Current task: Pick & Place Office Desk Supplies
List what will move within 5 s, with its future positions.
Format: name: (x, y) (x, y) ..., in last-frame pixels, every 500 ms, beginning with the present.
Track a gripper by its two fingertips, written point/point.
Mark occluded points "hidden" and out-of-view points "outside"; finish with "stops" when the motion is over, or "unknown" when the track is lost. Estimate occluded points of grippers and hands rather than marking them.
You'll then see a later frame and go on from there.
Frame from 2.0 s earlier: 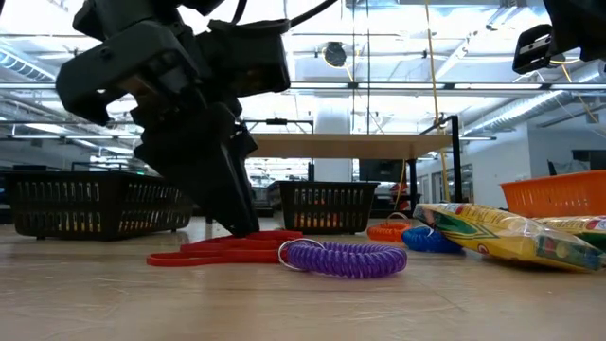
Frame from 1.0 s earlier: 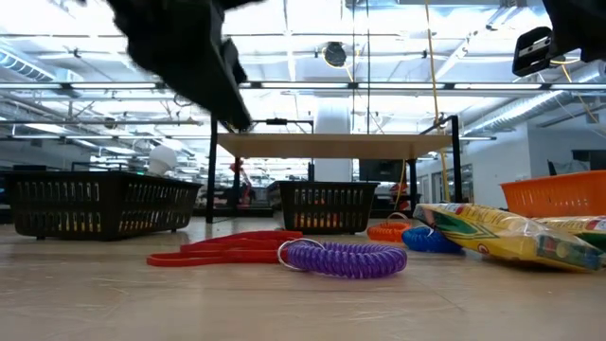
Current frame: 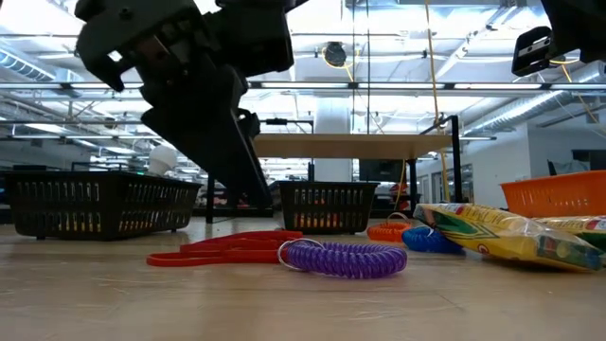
red rubber band: (261, 237) (259, 234) (259, 236) (259, 236) (259, 236) hidden hidden (112, 23) (101, 73) (111, 50) (126, 117)
robot's left gripper: (274, 203)/(266, 198) (270, 247)/(265, 249) (264, 235)/(263, 235) (266, 235)/(260, 235) (266, 237)/(265, 237) (238, 20)/(238, 20) outside outside (117, 23)/(117, 23) (139, 2)/(139, 2) (140, 86)/(140, 86)

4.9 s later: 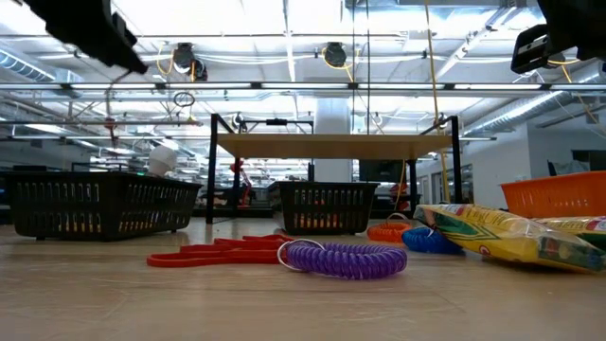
red rubber band: (131, 107) (110, 157) (106, 165) (112, 129) (98, 203) (95, 224) stops
robot's left gripper: (148, 68)/(148, 68) (132, 131)/(132, 131) (131, 145)/(119, 138) (141, 85)/(127, 66) (126, 154)/(100, 133) (139, 106)/(118, 93) (146, 52)/(146, 52) (146, 102)/(146, 102) (145, 106)/(144, 105) stops
robot's right gripper: outside (538, 1)/(538, 1) (538, 1)/(538, 1) (538, 1)/(538, 1) outside outside outside (521, 14)/(521, 14) (461, 21)/(461, 21) (417, 75)/(417, 83) (402, 150)/(415, 166)

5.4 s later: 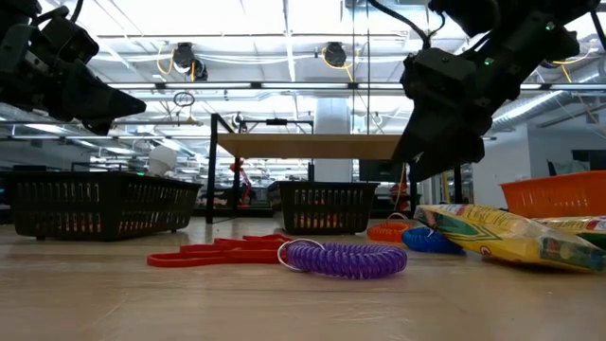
orange coil keychain: (393, 232) (393, 232) (393, 232) (390, 232) (399, 192) (437, 37) (508, 0) (504, 13) (457, 22) (383, 25) (332, 142)
yellow crayon box: (508, 237) (508, 237) (508, 237) (508, 237) (510, 238) (522, 243) stops
robot's left gripper: (145, 106)/(145, 105) (145, 108)/(144, 107) (145, 108)/(144, 107) (144, 111)/(143, 109) (144, 111)/(143, 110) (145, 111)/(143, 109) (148, 102)/(147, 100) (152, 105)/(151, 103) (152, 102)/(151, 101) (153, 94)/(152, 93) (153, 94)/(152, 92)
robot's right gripper: (399, 149)/(413, 169) (405, 187)/(422, 205) (403, 203)/(420, 218) (412, 234)/(425, 238) (426, 228)/(427, 229) outside outside (494, 14)/(494, 14) (480, 11)/(480, 11) (386, 29)/(386, 29) (338, 136)/(338, 136)

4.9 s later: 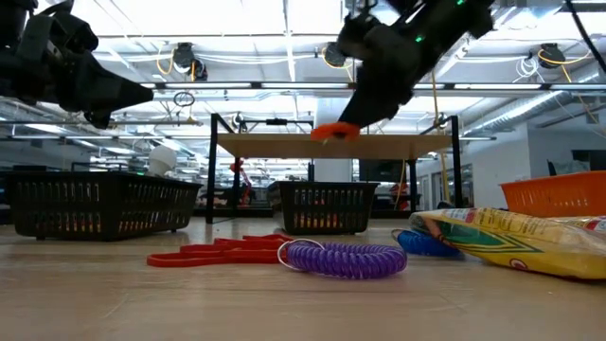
orange coil keychain: (335, 132) (321, 181) (317, 221) stops
robot's right gripper: (344, 125)/(344, 125) (331, 170)/(331, 170) (327, 151)/(329, 155) outside outside (478, 13)/(478, 13) (473, 49)/(473, 49) (473, 50)/(473, 50) (443, 36)/(443, 36) (518, 73)/(514, 94) (514, 150)/(532, 169)

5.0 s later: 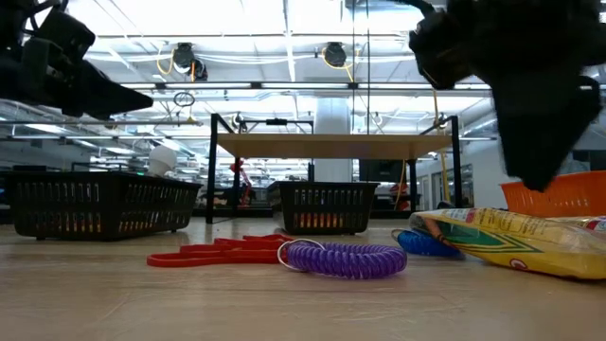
yellow crayon box: (522, 243) (522, 243) (516, 244) (513, 244) (506, 244) stops
yellow crayon box: (574, 233) (574, 233) (574, 233) (574, 235) (547, 132) hidden (554, 2) (580, 118) (591, 188) (595, 212) (595, 212)
robot's left gripper: (153, 101)/(152, 100) (153, 102)/(152, 102) (153, 102)/(152, 102) (153, 102)/(152, 101) (153, 101)/(152, 100) (153, 101)/(152, 100) (154, 97)/(153, 95) (154, 96)/(153, 95) (154, 91)/(154, 90) (155, 88)/(154, 87) (155, 83)/(154, 81)
robot's right gripper: (514, 150)/(532, 169) (550, 175)/(562, 187) (562, 219)/(570, 223) (580, 232)/(578, 232) (548, 125)/(543, 135) outside outside (576, 119)/(568, 123) outside outside/(604, 126) outside/(514, 12)

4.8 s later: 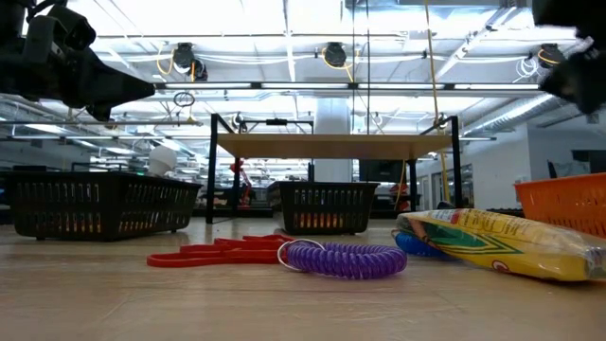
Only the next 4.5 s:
robot's left gripper: (155, 88)/(154, 87) (157, 83)/(157, 81) (155, 58)/(155, 57) (154, 57)/(153, 57) (159, 48)/(159, 48) (217, 79)/(217, 78) (275, 161)/(260, 157) (326, 194)/(314, 197) (322, 213)/(298, 223) (312, 260)/(297, 267)
robot's right gripper: outside/(588, 98) outside outside (491, 33)/(491, 33) (491, 49)/(491, 49) (491, 49)/(491, 49) (493, 70)/(493, 70) (493, 71)/(493, 71) (492, 76)/(492, 76) (492, 81)/(492, 81)

